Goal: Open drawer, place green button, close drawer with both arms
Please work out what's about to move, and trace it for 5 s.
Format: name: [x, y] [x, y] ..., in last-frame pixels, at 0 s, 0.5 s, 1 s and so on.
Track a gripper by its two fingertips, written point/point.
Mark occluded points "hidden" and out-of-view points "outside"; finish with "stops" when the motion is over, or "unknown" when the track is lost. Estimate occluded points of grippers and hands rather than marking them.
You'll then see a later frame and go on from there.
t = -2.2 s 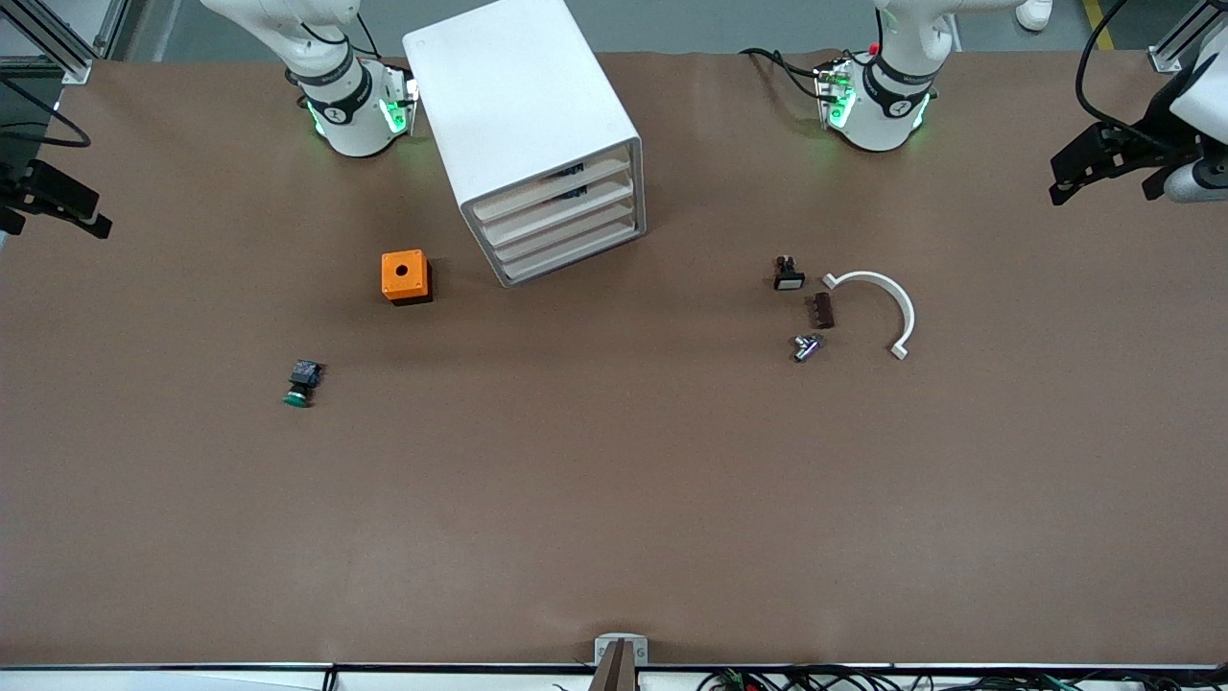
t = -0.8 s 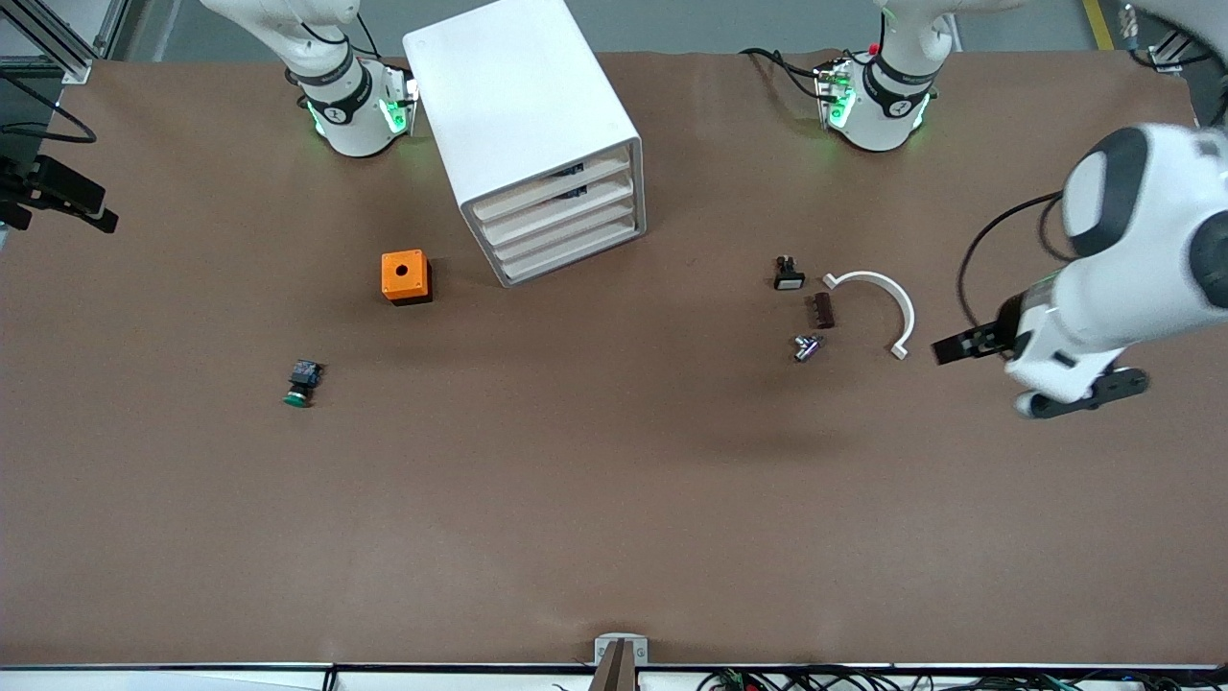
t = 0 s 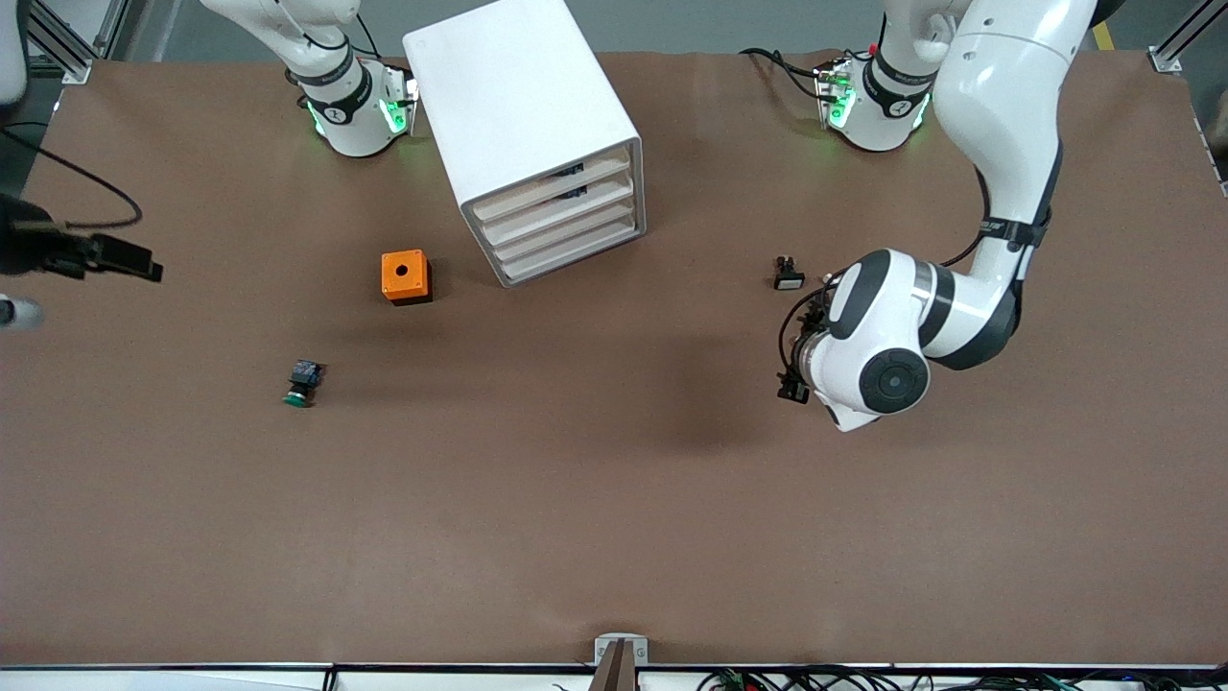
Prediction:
green push button: [301, 382] [301, 382] [301, 382] [301, 382] [301, 382] [301, 382] [301, 382] [318, 377] [391, 354] [460, 330] [514, 303]
white drawer: [551, 196] [551, 196] [551, 196] [551, 196] [553, 200] [559, 212] [565, 225] [571, 236] [573, 242] stops
robot's left gripper: [784, 374]/[802, 322] [705, 339]/[706, 288] [642, 290]/[636, 242] [616, 263]/[601, 225] [600, 242]/[589, 215] [588, 223]/[584, 215] [601, 253]/[598, 246] [619, 283]/[616, 276] [637, 329]/[623, 291] [675, 367]/[659, 315] [747, 399]/[735, 338]
robot's right gripper: [85, 271]/[156, 273] [125, 343]/[187, 347] [203, 360]/[251, 370] [251, 365]/[297, 375] [269, 367]/[313, 377] [283, 366]/[326, 377] [292, 368]/[321, 376] [294, 367]/[313, 373] [340, 344]/[359, 355] [478, 310]/[495, 325] [561, 273]/[575, 291]

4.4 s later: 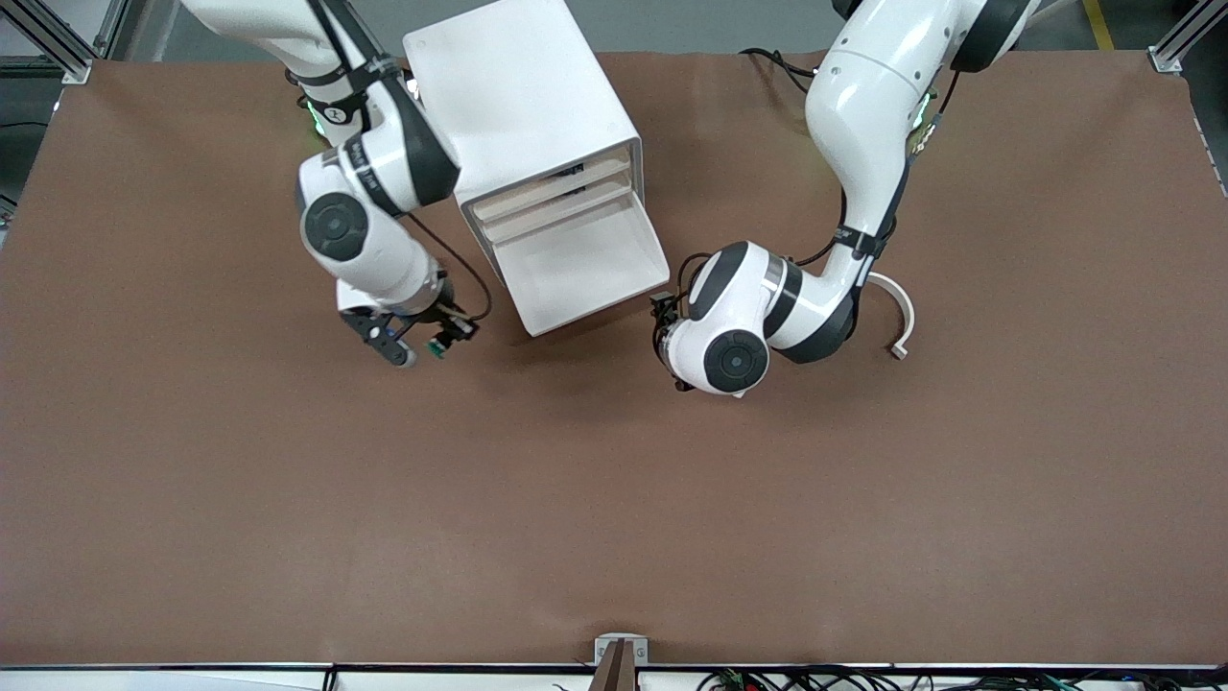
green push button: [447, 336] [502, 309] [556, 283] [589, 273] [589, 273] [589, 273] [589, 273] [589, 273] [589, 273] [589, 273] hidden
robot's left gripper: [672, 364]/[656, 314] [720, 393]/[706, 334] [794, 405]/[793, 342] [882, 402]/[897, 337] [979, 381]/[1005, 318] [964, 373]/[1001, 319] [912, 382]/[953, 339] [803, 385]/[849, 354] [709, 364]/[754, 338] [656, 338]/[699, 313] [618, 301]/[660, 275]
robot's right gripper: [451, 317]/[468, 331] [550, 280]/[565, 297] [584, 254]/[595, 273] [594, 255]/[604, 274] [585, 232]/[615, 273] [450, 266]/[510, 290] [203, 272]/[278, 276] [89, 277]/[165, 279] [101, 295]/[175, 291] [35, 283]/[111, 277] outside/[62, 249]

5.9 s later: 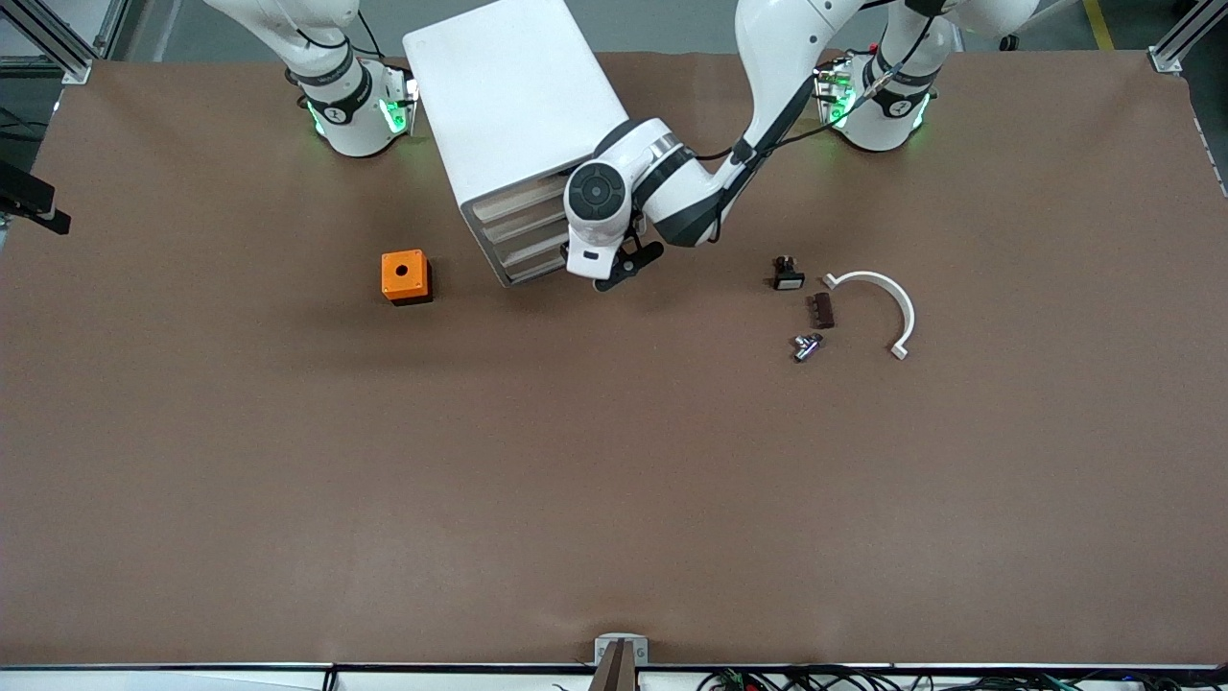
robot's left gripper: [582, 251]/[622, 225] [583, 263]/[622, 235] [654, 360]/[692, 324] [805, 404]/[843, 358] [964, 394]/[1018, 354] [1027, 337]/[1100, 308] [1079, 295]/[1159, 279] [1087, 275]/[1170, 260] [1042, 225]/[1127, 216] [1019, 214]/[1101, 208] [1009, 201]/[1089, 199]
robot's right gripper: outside/[64, 226] outside/[65, 222] outside/[65, 221] outside/[72, 214] outside/[76, 214] outside/[77, 213] outside/[81, 211] [5, 213]/[89, 211] stops

